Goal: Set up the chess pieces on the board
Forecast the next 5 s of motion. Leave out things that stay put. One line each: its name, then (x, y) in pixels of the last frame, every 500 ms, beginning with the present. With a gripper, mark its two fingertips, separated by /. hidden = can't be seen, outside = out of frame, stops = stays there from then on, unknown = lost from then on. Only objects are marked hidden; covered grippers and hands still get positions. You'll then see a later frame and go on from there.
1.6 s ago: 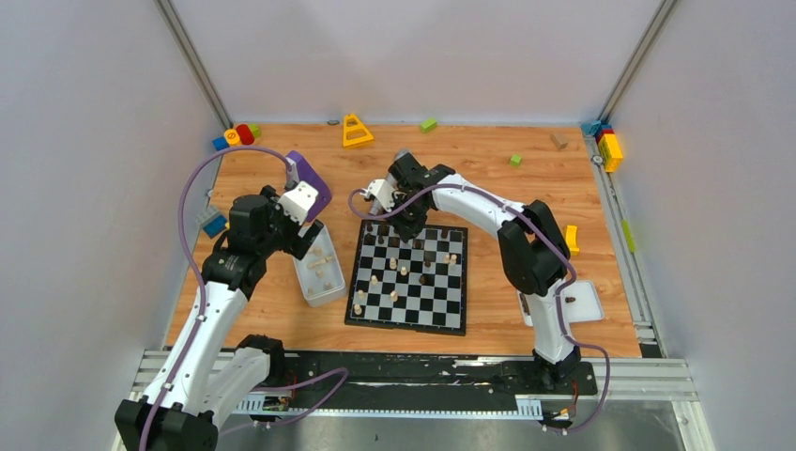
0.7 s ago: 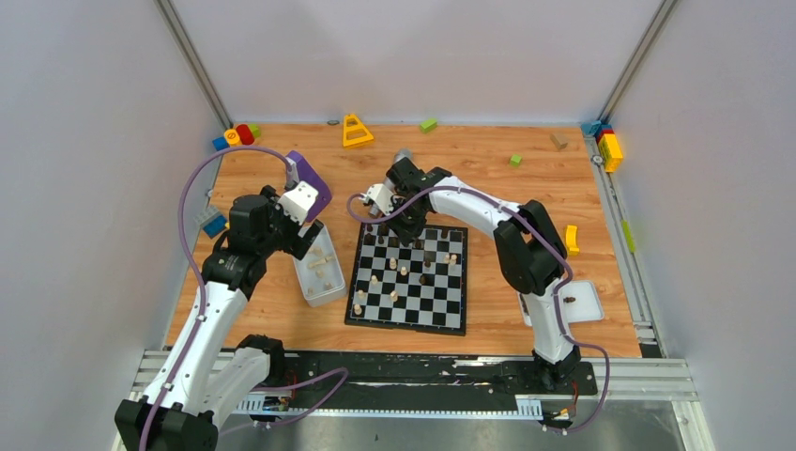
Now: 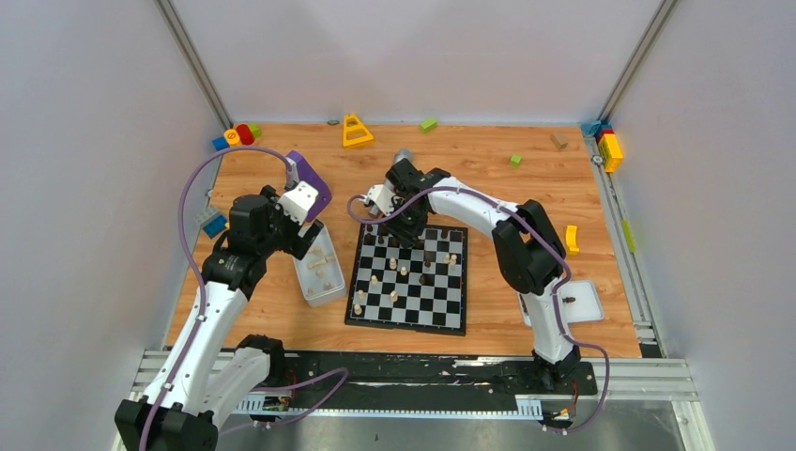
dark chess piece: (427, 262) (427, 262) (427, 262) (429, 256) (431, 247) hidden hidden hidden hidden hidden (432, 244)
robot's right gripper: (405, 247)/(410, 237) (417, 242)/(424, 230) (425, 262)/(431, 251) (427, 262)/(428, 260) (429, 240)/(431, 238) (430, 245)/(431, 243) (426, 247)/(435, 234) (420, 284)/(427, 266) (418, 291)/(422, 279) (424, 278)/(425, 275) (448, 235)/(450, 232)

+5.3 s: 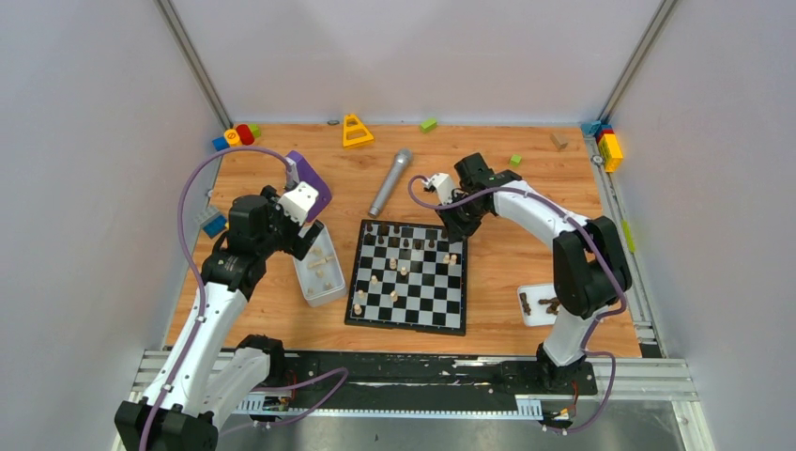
robot's right gripper: (450, 241)/(452, 239) (445, 246)/(447, 244) (441, 247)/(443, 244) (440, 248)/(444, 243) (437, 242)/(447, 231) (440, 258)/(450, 246) (440, 263)/(444, 257) (441, 262)/(443, 259) (432, 267)/(433, 265) (433, 296)/(434, 293) (437, 306)/(438, 302)

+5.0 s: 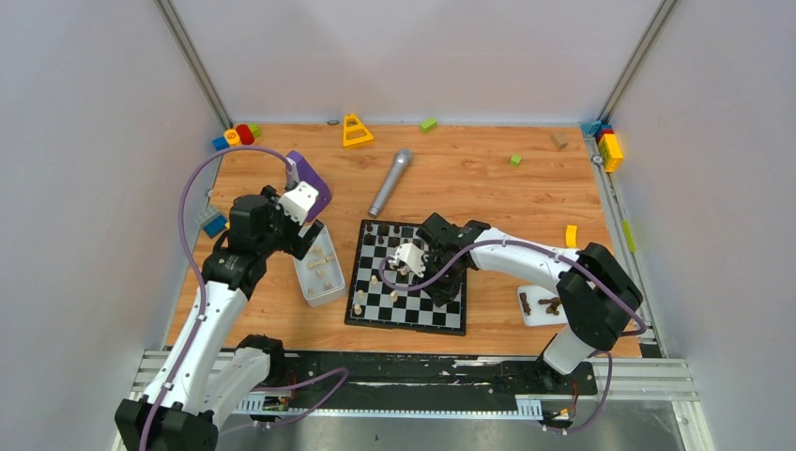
robot's right gripper: (437, 305)/(438, 302) (437, 301)/(442, 284) (443, 264)/(455, 248) (449, 262)/(451, 258) (457, 284)/(458, 281) (452, 316)/(453, 313) (450, 321)/(450, 317) (441, 317)/(445, 295) (400, 296)/(404, 272) (393, 300)/(397, 279) (391, 299)/(392, 294)

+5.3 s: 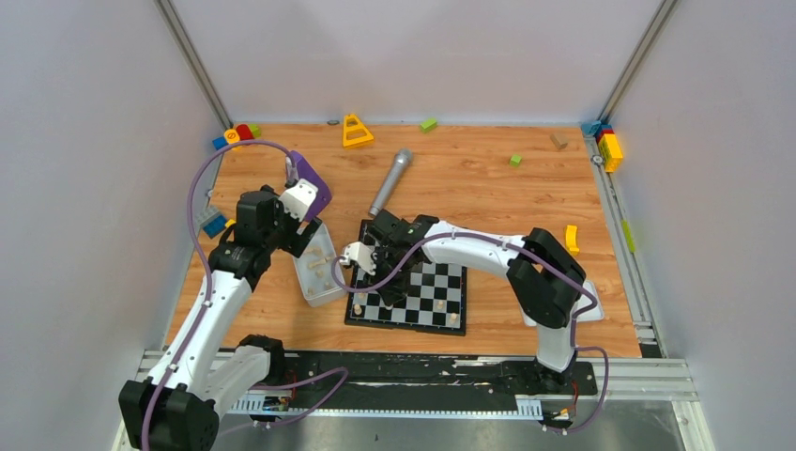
robot's right gripper: (387, 304)/(388, 300) (383, 316)/(383, 308) (383, 309)/(384, 292) (374, 283)/(377, 267) (373, 283)/(375, 271) (374, 282)/(375, 279) (380, 292)/(380, 289) (376, 300)/(376, 297) (375, 306)/(377, 291) (382, 266)/(389, 248) (389, 264)/(397, 249)

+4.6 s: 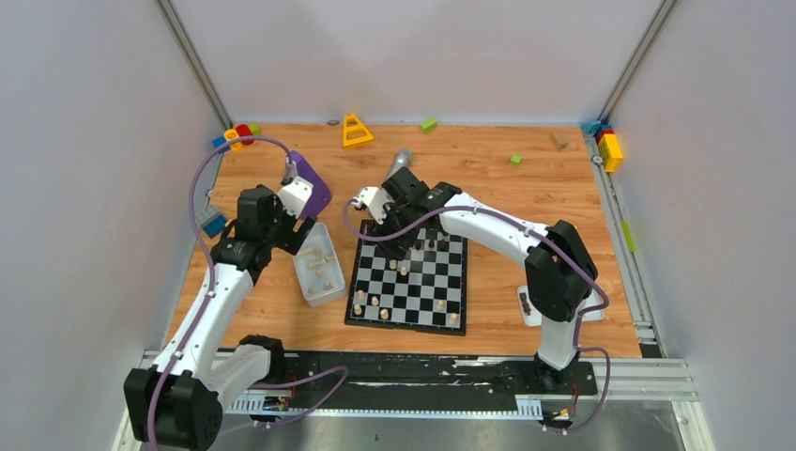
light chess piece: (393, 264) (393, 264) (395, 270) hidden hidden hidden hidden hidden hidden (369, 310) hidden
robot's right gripper: (387, 259)/(395, 242) (389, 265)/(396, 253) (390, 265)/(391, 262) (397, 299)/(398, 295) (395, 315)/(395, 311) (388, 314)/(388, 310) (379, 312)/(379, 308) (376, 311)/(376, 307) (383, 311)/(383, 307) (384, 313)/(384, 309) (384, 320)/(385, 301)

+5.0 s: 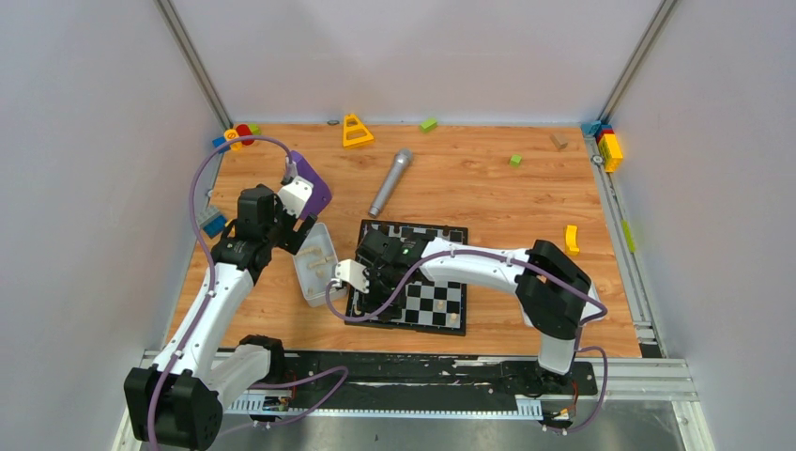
robot's left gripper: (264, 213)/(296, 231) (287, 222)/(313, 244) (309, 237)/(324, 253) (320, 246)/(327, 254) (319, 240)/(322, 243) (345, 231)/(348, 235) (421, 299)/(420, 304) (444, 318)/(442, 323) stops
robot's right gripper: (384, 320)/(384, 300) (396, 286)/(400, 264) (425, 271)/(432, 254) (426, 270)/(433, 253) (427, 269)/(433, 254) (443, 251)/(452, 237) (480, 223)/(493, 214) stops

